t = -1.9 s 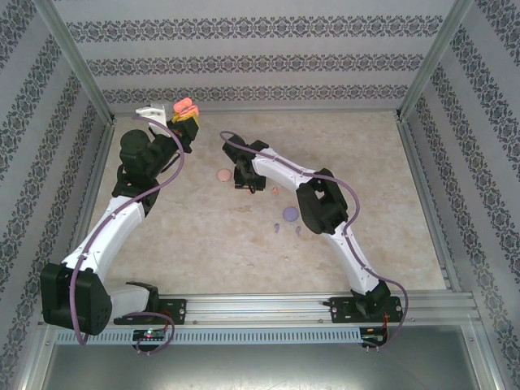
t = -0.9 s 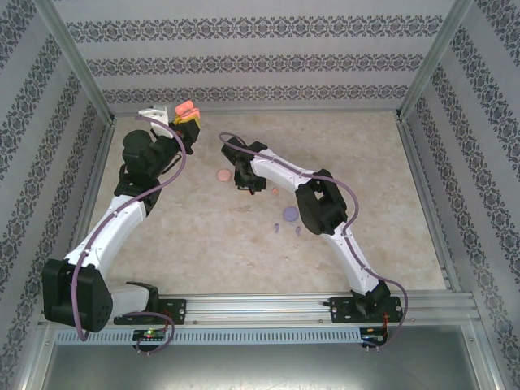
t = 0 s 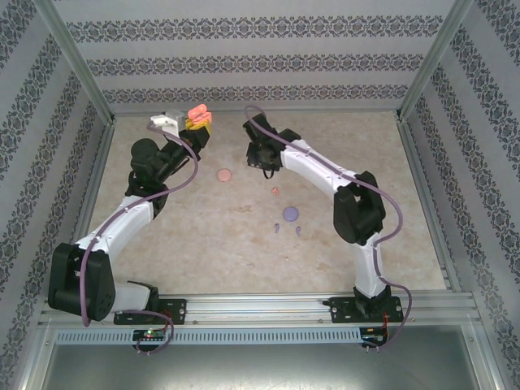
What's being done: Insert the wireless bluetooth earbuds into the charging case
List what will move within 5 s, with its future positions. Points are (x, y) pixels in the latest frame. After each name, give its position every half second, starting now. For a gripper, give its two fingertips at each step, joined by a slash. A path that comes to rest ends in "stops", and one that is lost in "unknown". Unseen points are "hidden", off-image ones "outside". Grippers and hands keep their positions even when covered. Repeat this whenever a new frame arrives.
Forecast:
pink charging case: (200, 115) (213, 117) (226, 119) (239, 121) (240, 120) (241, 119) (242, 118) (242, 118) (242, 118) (242, 117) (235, 114)
robot's left gripper: (202, 119)/(208, 121) (229, 125)/(234, 130) (237, 127)/(241, 132) (243, 124)/(248, 129) (245, 123)/(249, 128) (244, 122)/(249, 127) (244, 122)/(249, 127) (244, 122)/(249, 127) (245, 122)/(249, 127) (245, 123)/(250, 128) (238, 116)/(243, 121)
robot's right gripper: (256, 161)/(262, 162) (268, 119)/(274, 121) (268, 106)/(274, 107) (249, 110)/(254, 110) (245, 112)/(250, 112) (243, 112)/(248, 112) (239, 115)/(244, 115) (240, 115)/(244, 116) (239, 115)/(246, 116) (237, 115)/(250, 116) (268, 104)/(283, 107)

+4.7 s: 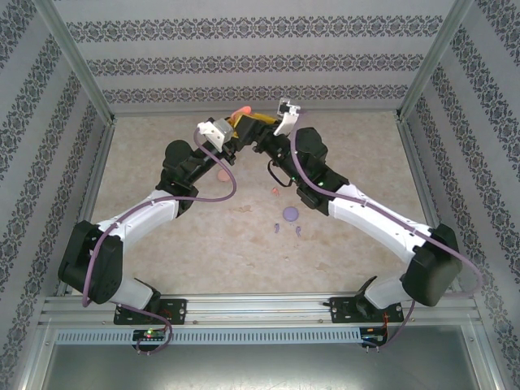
pink charging case: (242, 116) (231, 112) (219, 115) (217, 115) (215, 116) (214, 116) (214, 116) (214, 116) (218, 119) (224, 124) (232, 129)
pink earbud: hidden (228, 119) (218, 121) (216, 122) (214, 122) (213, 123) (213, 123) (213, 123) (215, 124) (222, 129) (228, 135)
robot's left gripper: (244, 121)/(249, 125) (232, 115)/(238, 120) (221, 118)/(227, 121) (217, 118)/(223, 122) (216, 119)/(222, 123) (216, 119)/(222, 123) (216, 119)/(222, 123) (216, 120)/(222, 123) (219, 121)/(225, 125) (226, 126)/(231, 131) (233, 132)/(238, 137)
robot's right gripper: (240, 115)/(255, 116) (280, 107)/(296, 113) (266, 148)/(283, 149) (268, 180)/(282, 175) (267, 190)/(279, 184) (268, 193)/(278, 187) (270, 192)/(278, 188) (273, 191)/(278, 188) (270, 169)/(275, 167) (266, 135)/(272, 133) (267, 111)/(274, 108)

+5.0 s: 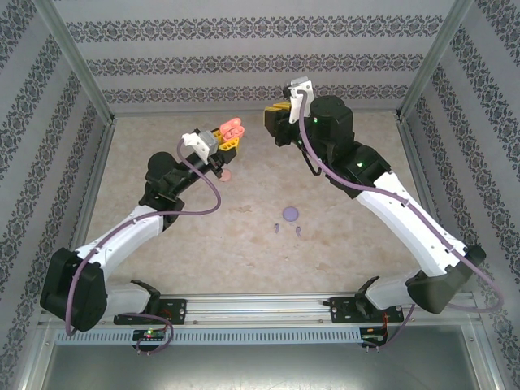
robot's right gripper: (267, 111)/(274, 108) (256, 107)/(263, 106) (246, 114)/(253, 112) (242, 117)/(248, 115) (240, 117)/(246, 115) (239, 123)/(245, 120) (237, 127)/(244, 123) (238, 130)/(246, 125) (237, 135)/(249, 128) (239, 140)/(255, 130) (242, 147)/(263, 135)

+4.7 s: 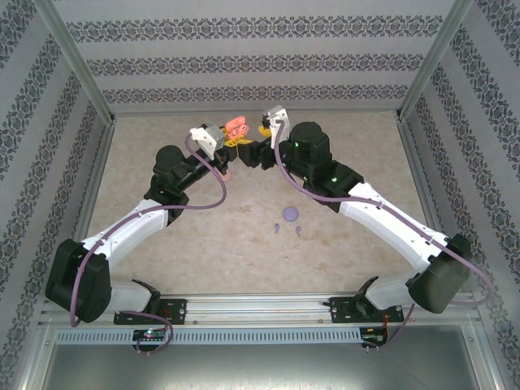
pink charging case: (236, 128) (237, 128) (242, 134) (249, 140) (254, 144) (255, 151) (258, 166) (250, 174) (247, 176) stops
pink earbud: (233, 133) (234, 133) (239, 138) (245, 144) hidden hidden hidden hidden hidden hidden hidden
pink earbud: (243, 129) (244, 130) (249, 136) (255, 142) hidden hidden hidden hidden hidden hidden hidden
robot's left gripper: (238, 131)/(243, 136) (238, 129)/(242, 134) (244, 136)/(248, 141) (251, 143)/(255, 149) (255, 146)/(258, 152) (255, 150)/(258, 154) (261, 169)/(265, 169) (252, 175)/(257, 175) (248, 177)/(252, 177) (240, 177)/(249, 176) (236, 176)/(246, 176)
robot's right gripper: (239, 143)/(258, 131) (254, 135)/(276, 127) (258, 98)/(269, 98) (248, 115)/(248, 115) (260, 137)/(260, 137) (304, 152)/(313, 156) (304, 173)/(321, 180) stops

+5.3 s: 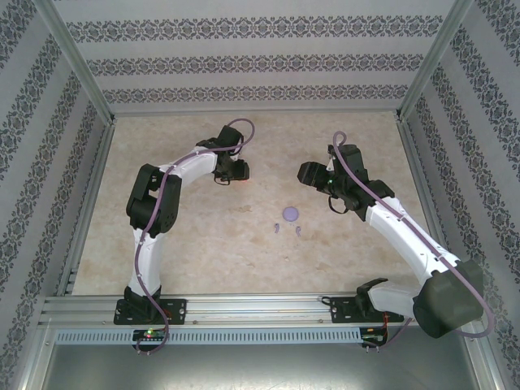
robot's left gripper: (234, 177)/(244, 177) (238, 171)/(249, 173) (226, 165)/(239, 167) (209, 140)/(238, 145) (194, 137)/(225, 138) (183, 143)/(214, 142) (183, 146)/(213, 143) (187, 151)/(216, 147) (196, 151)/(224, 149) (199, 153)/(227, 151) (202, 153)/(229, 151)
robot's right gripper: (302, 172)/(319, 178) (302, 172)/(319, 178) (300, 173)/(318, 179) (287, 195)/(307, 197) (289, 198)/(318, 199) (285, 204)/(313, 203) (281, 214)/(304, 214) (281, 215)/(302, 215) stops

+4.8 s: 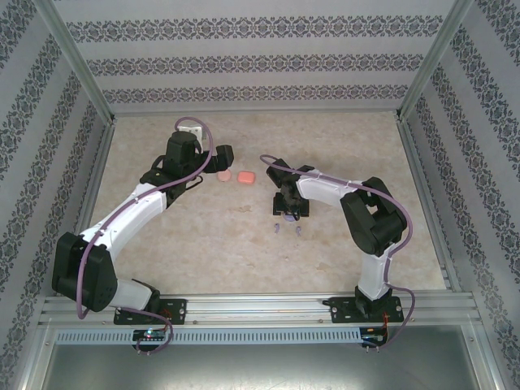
round purple charging case: (290, 214) (290, 214) (283, 193) (276, 170) (266, 147) (258, 145) (256, 145) (255, 146) stops
robot's left gripper: (201, 153)/(228, 151) (206, 149)/(232, 146) (211, 154)/(235, 153) (225, 150)/(245, 154) (237, 149)/(248, 150) (245, 148)/(250, 148) (248, 149)/(253, 150) (246, 149)/(251, 150) (248, 147)/(253, 148) stops
robot's right gripper: (281, 213)/(299, 214) (284, 213)/(297, 214) (281, 210)/(294, 212) (270, 162)/(282, 167) (265, 138)/(274, 147) (256, 137)/(265, 148) (255, 136)/(263, 147) (253, 138)/(262, 148) (250, 140)/(258, 150) stops

